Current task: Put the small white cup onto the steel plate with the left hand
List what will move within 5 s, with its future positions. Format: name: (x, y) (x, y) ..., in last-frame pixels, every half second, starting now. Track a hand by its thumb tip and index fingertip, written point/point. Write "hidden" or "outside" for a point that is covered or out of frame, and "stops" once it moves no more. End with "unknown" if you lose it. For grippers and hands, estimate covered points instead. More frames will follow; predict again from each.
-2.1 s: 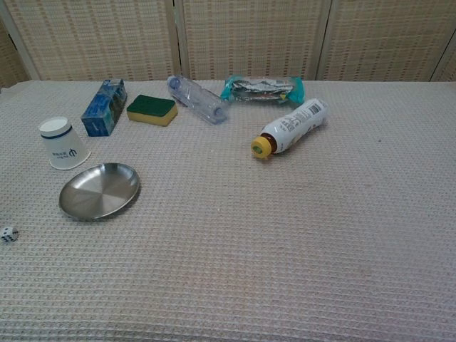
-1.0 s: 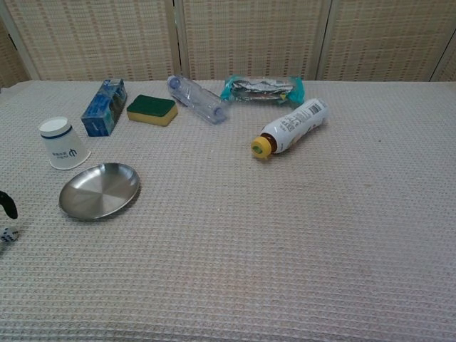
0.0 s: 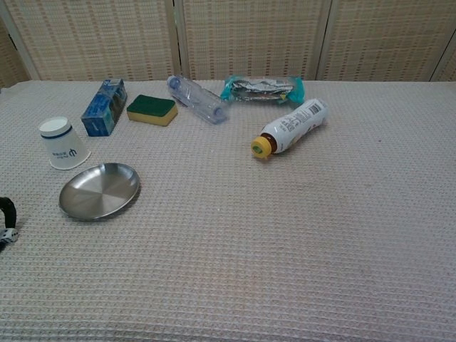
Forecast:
small white die: (10, 235) (30, 207) (79, 191) (90, 191) (85, 192) stops
left robot hand: (4, 243)/(11, 227) (24, 215)/(30, 198) (72, 195)/(86, 170) (70, 176)/(91, 129) (48, 145)/(71, 91) (48, 137)/(72, 90) (52, 142)/(74, 110) (52, 143)/(71, 119) (51, 141)/(69, 118) (48, 139)/(66, 114) (44, 139)/(64, 112)

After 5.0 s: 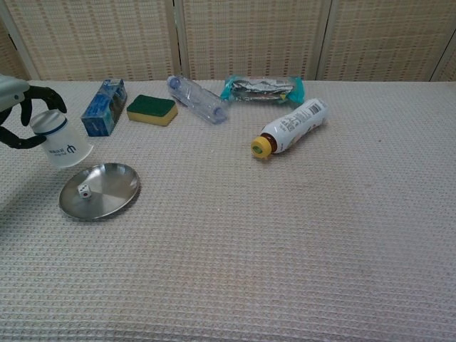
white paper cup: (61, 140) (57, 160) (70, 177) (85, 176) (100, 180) (99, 175) (78, 174) (85, 178) (77, 179) (67, 166) (37, 156)
round steel plate: (100, 191) (100, 191) (100, 191) (100, 191) (101, 191) (103, 190) (87, 189) (83, 188) (78, 187) stops
left robot hand: (45, 138)/(65, 111) (38, 159)/(64, 129) (53, 177)/(78, 147) (69, 177)/(94, 148) (85, 180)/(108, 152) (86, 175)/(108, 147) (66, 174)/(88, 146) (73, 178)/(95, 150) (65, 178)/(87, 150) (55, 166)/(76, 138) (22, 155)/(43, 123)

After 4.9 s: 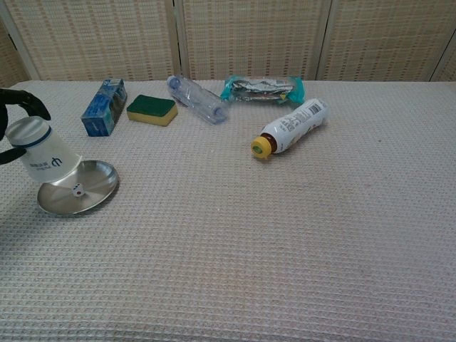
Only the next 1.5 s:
white paper cup: (42, 151) (3, 185) stops
left robot hand: (25, 151)/(49, 119) (0, 184)/(4, 152) (0, 182)/(6, 139) outside

